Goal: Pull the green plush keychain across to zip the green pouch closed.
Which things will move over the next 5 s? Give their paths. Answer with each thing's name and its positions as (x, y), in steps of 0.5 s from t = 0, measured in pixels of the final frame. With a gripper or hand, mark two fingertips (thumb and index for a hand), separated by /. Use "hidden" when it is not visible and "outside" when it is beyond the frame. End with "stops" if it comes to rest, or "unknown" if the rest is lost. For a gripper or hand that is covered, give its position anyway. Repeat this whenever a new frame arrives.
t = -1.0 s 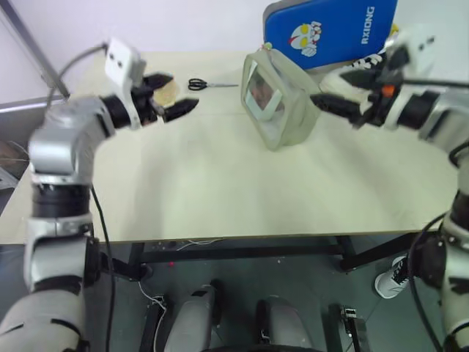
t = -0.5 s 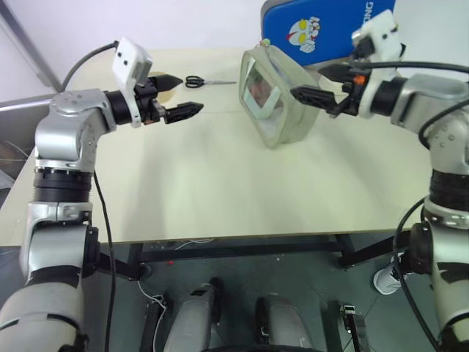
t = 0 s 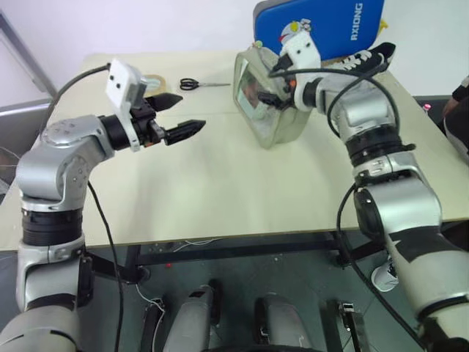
green pouch: (273, 97) (269, 99) (264, 138) (264, 138) (267, 136) (256, 130) (246, 132) stops
green plush keychain: (258, 45) (251, 49) (205, 117) (203, 117) (208, 115) (197, 115) (187, 122) stops
left gripper: (206, 122)/(183, 98) (208, 110)/(182, 89) (206, 116)/(182, 94) (200, 124)/(177, 102) (189, 126)/(164, 105) (177, 126)/(152, 105) (177, 128)/(151, 107) (182, 131)/(157, 110) (194, 138)/(172, 118) stops
right gripper: (257, 95)/(270, 72) (259, 99)/(265, 90) (295, 136)/(308, 121) (304, 133)/(310, 106) (256, 138)/(269, 122) (248, 121)/(254, 114) (257, 123)/(265, 106) (286, 120)/(290, 102) (286, 121)/(288, 116) (295, 116)/(299, 96) (291, 119)/(295, 111)
human hand: (445, 111)/(443, 118) (449, 112)/(447, 120) (450, 109)/(448, 115) outside (454, 116)/(452, 124) (447, 115)/(446, 122) (440, 109)/(438, 116) outside (451, 114)/(449, 121) outside outside

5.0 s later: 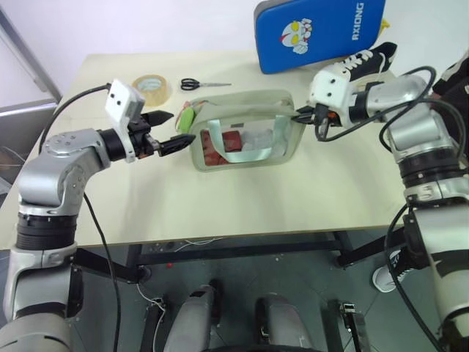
green plush keychain: (185, 120) (183, 117) (192, 113) (229, 103) (229, 99) (229, 94) (228, 93) (233, 90) (249, 76) (336, 95) hidden
left gripper: (196, 136)/(174, 115) (188, 126)/(182, 120) (194, 120)/(189, 115) (229, 114)/(223, 103) (199, 133)/(186, 108) (199, 132)/(195, 130) (199, 131)/(195, 129) (201, 131)/(196, 129) (203, 131)/(199, 129) stops
right gripper: (291, 119)/(295, 111) (289, 122)/(294, 114) (290, 121)/(294, 113) (287, 122)/(291, 114) (286, 121)/(290, 114) (284, 123)/(289, 116) (270, 108)/(277, 73) (225, 103)/(233, 75) (250, 82)/(254, 74) (333, 103)/(337, 95) (295, 149)/(300, 142)
human hand: outside outside outside (454, 108)/(451, 114) (435, 99)/(432, 105) (445, 108)/(443, 114) outside (442, 113)/(440, 120) (436, 110)/(433, 117) outside (443, 114)/(441, 122)

